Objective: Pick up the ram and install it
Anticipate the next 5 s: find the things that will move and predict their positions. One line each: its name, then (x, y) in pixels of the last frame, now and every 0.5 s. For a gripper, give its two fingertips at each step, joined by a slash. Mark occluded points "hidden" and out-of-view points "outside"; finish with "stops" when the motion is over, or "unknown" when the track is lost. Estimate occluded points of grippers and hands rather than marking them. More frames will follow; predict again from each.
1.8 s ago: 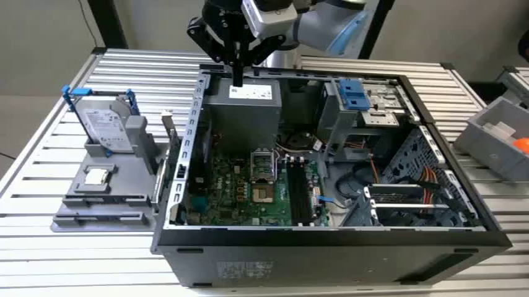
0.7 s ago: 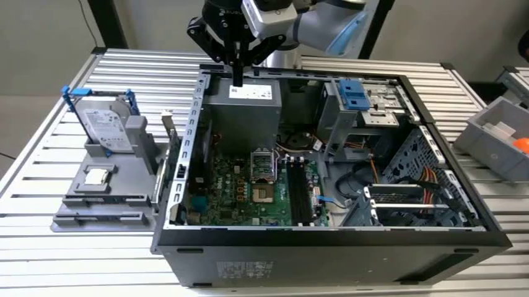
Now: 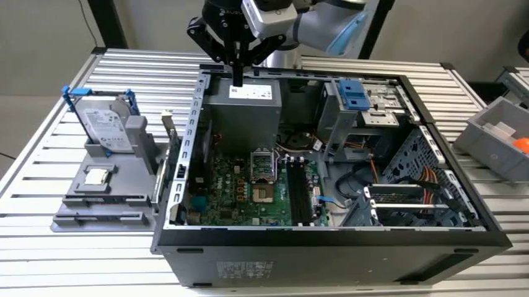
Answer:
gripper: (239, 83)/(239, 83) (239, 83)/(239, 83) (238, 83)/(238, 83) (236, 83)/(236, 83) (233, 82)/(233, 82) (231, 82)/(231, 82) (228, 82)/(228, 82) (225, 82)/(225, 82) (222, 82)/(222, 82) (218, 82)/(218, 82) (215, 82)/(215, 82)

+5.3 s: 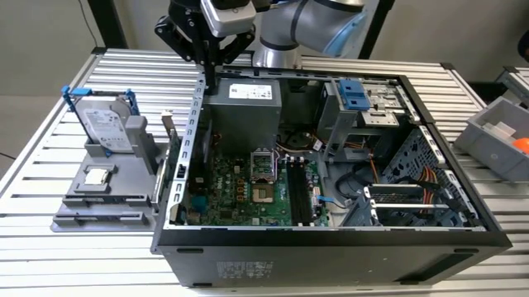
gripper: (213, 82)/(213, 82) (209, 82)/(209, 82) (205, 82)/(205, 82) (202, 82)/(202, 82) (198, 81)/(198, 81) (194, 81)/(194, 81) (190, 81)/(190, 81) (188, 81)/(188, 81) (186, 81)/(186, 81) (183, 81)/(183, 81) (180, 81)/(180, 81)

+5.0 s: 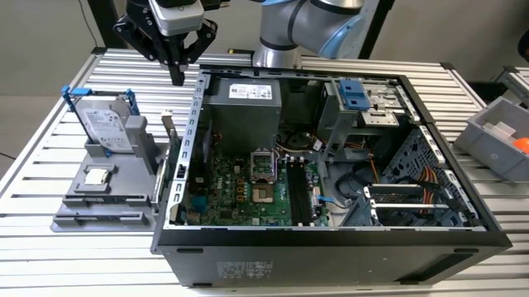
gripper: (180, 81)/(180, 81) (177, 81)/(177, 81) (172, 81)/(172, 81) (168, 81)/(168, 81) (164, 81)/(164, 81) (160, 81)/(160, 81) (157, 81)/(157, 81) (154, 81)/(154, 81) (152, 81)/(152, 81) (148, 80)/(148, 80) (145, 80)/(145, 80)

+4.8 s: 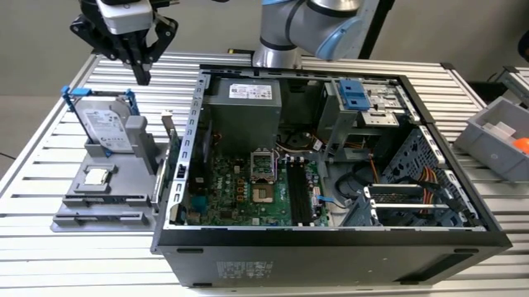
gripper: (146, 80)/(146, 80) (143, 80)/(143, 80) (140, 80)/(140, 80) (137, 80)/(137, 80) (133, 80)/(133, 80) (130, 80)/(130, 80) (127, 80)/(127, 80) (125, 80)/(125, 80) (122, 80)/(122, 80) (120, 80)/(120, 80) (117, 80)/(117, 80)

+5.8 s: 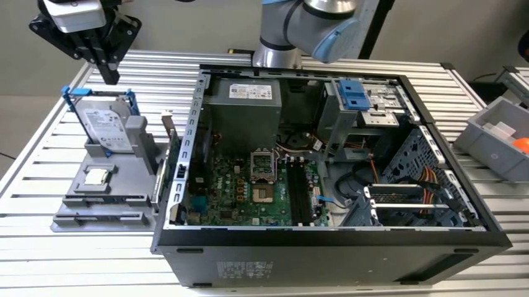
gripper: (113, 80)/(113, 80) (111, 79)/(111, 79) (107, 79)/(107, 79) (104, 79)/(104, 79) (100, 79)/(100, 79) (94, 79)/(94, 79) (89, 79)/(89, 79) (85, 79)/(85, 79) (80, 78)/(80, 78) stops

